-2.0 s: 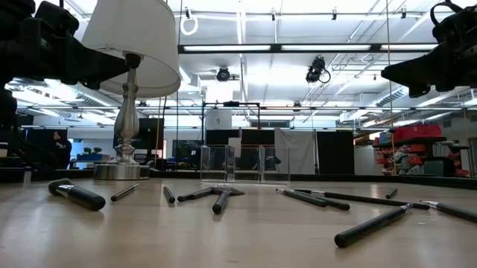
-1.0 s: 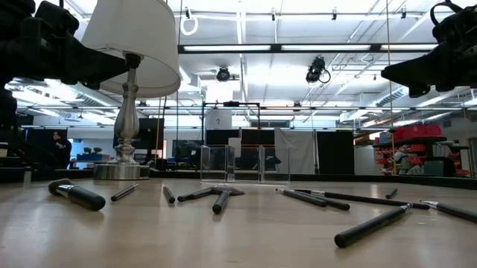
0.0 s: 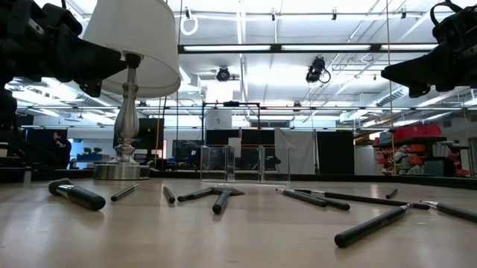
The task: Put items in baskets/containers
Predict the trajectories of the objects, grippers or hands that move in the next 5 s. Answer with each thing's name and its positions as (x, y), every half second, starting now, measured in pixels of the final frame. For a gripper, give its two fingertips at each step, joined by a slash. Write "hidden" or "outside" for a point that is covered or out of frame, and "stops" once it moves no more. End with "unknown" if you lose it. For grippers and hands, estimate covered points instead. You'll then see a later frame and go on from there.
robot's left gripper: (127, 64)/(120, 56) (128, 42)/(123, 32) (134, 52)/(134, 45) (144, 53)/(144, 45) (159, 56)/(160, 49) (165, 69)/(168, 63) (180, 64)/(183, 60) (201, 79)/(204, 76) (201, 79)/(205, 76) (201, 86)/(203, 83) (202, 108)/(202, 104)
robot's right gripper: (385, 72)/(382, 74) (385, 72)/(382, 74) (385, 72)/(382, 74) (385, 72)/(382, 74) (385, 72)/(382, 74) (385, 72)/(382, 74) (385, 72)/(382, 74) (385, 72)/(382, 74) (385, 72)/(382, 74) (385, 68)/(382, 70) (391, 17)/(389, 19)

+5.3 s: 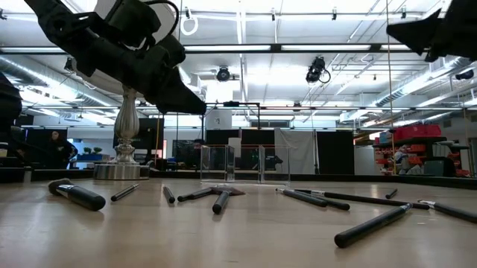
large black powder brush: (77, 195) (77, 195) (77, 195) (79, 195) (85, 193) (92, 192) (120, 178) (167, 153) (214, 128) (225, 127) (233, 137)
thick-handled black makeup brush: (374, 225) (374, 225) (376, 225) (381, 226) (394, 229) (407, 231) (413, 232) stops
robot's left gripper: (205, 111)/(205, 107) (206, 106)/(203, 101) (191, 97)/(182, 90) (133, 158)/(111, 150) (92, 186)/(61, 181) (90, 207)/(81, 207) (125, 170)/(117, 169) (211, 97)/(209, 97) (221, 126)/(218, 128) (229, 126)/(225, 128) (238, 128)/(230, 132)
robot's right gripper: (385, 30)/(386, 32) (372, 39)/(373, 42) (341, 56)/(341, 61) (328, 72)/(330, 77) (329, 59)/(329, 66) (329, 59)/(329, 66) (321, 57)/(320, 64) (293, 77)/(297, 78) (297, 86)/(301, 85) stops

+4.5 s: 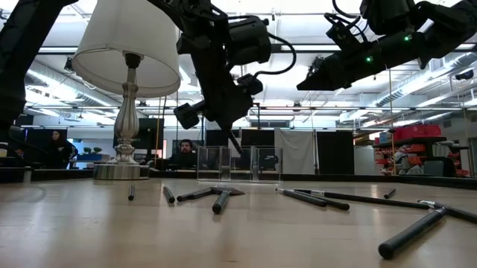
large black powder brush: (225, 127) (234, 138) (243, 149) (236, 153) (232, 153) stops
slim black makeup brush: (390, 194) (390, 194) (390, 194) (390, 194) (390, 194) (390, 194) (389, 194) (388, 194) (381, 192) (365, 190) (340, 189)
robot's left gripper: (229, 126)/(226, 128) (239, 127)/(230, 132) (250, 121)/(237, 130) (233, 79)/(227, 92) (200, 133)/(194, 136) (226, 128)/(221, 131) (237, 110)/(233, 111) (244, 97)/(242, 98) (244, 98)/(242, 98) (250, 104)/(252, 96) (305, 160)/(311, 162)
robot's right gripper: (297, 87)/(301, 86) (297, 87)/(301, 86) (297, 88)/(301, 86) (299, 94)/(302, 92) (307, 109)/(307, 107) (404, 133)/(379, 138) (398, 169)/(381, 167) (397, 184)/(382, 182) (392, 203)/(381, 201) (362, 197)/(362, 197) (331, 191)/(331, 191)

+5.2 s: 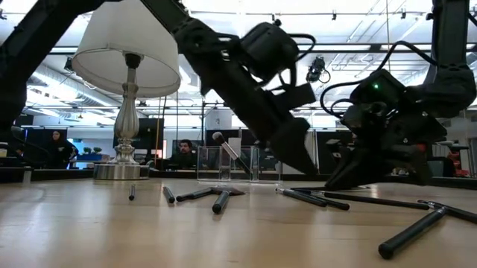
slim black makeup brush: (329, 188) (323, 182) (322, 179) (316, 175) (278, 118) (236, 45) (243, 44) (246, 52) (245, 54) (244, 58) (256, 82)
robot's left gripper: (309, 170)/(316, 175) (309, 184)/(316, 190) (312, 186)/(314, 188) (308, 185)/(309, 185) (283, 141)/(284, 142) (224, 55)/(225, 55) (239, 56)/(240, 55) (241, 65)/(242, 64) (241, 67)/(241, 66) (240, 69)/(242, 68) (232, 87)/(237, 86)
robot's right gripper: (330, 190)/(329, 190) (322, 181)/(321, 181) (323, 181)/(323, 181) (316, 175)/(314, 174) (304, 86)/(299, 87) (325, 38)/(319, 43) (293, 53)/(290, 60) (258, 38)/(257, 45) (258, 35)/(257, 39) (258, 36)/(258, 37) (256, 69)/(256, 69)

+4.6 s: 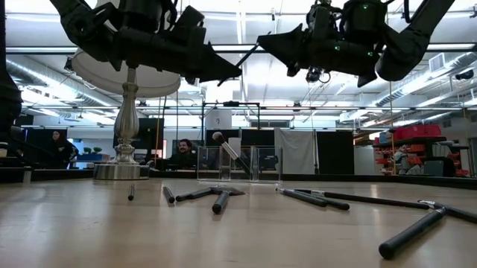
slim black makeup brush: (244, 59) (260, 88) (276, 118) (282, 144) (282, 150) (277, 151) (269, 153) (263, 155) stops
robot's left gripper: (239, 74)/(241, 72) (229, 88)/(236, 87) (228, 88)/(235, 87) (228, 88)/(235, 87) (228, 88)/(235, 87) (228, 88)/(235, 87) (228, 88)/(235, 87) (228, 88)/(235, 87) (229, 82)/(236, 81) (229, 83)/(236, 82) (233, 98)/(230, 89)
robot's right gripper: (257, 40)/(257, 40) (260, 73)/(260, 73) (280, 93)/(280, 93) (280, 124)/(281, 124) (278, 122)/(280, 124) (279, 97)/(282, 99) (293, 78)/(293, 82) (305, 73)/(300, 80) (328, 92)/(320, 99) (366, 95)/(348, 102) (370, 105)/(353, 111)

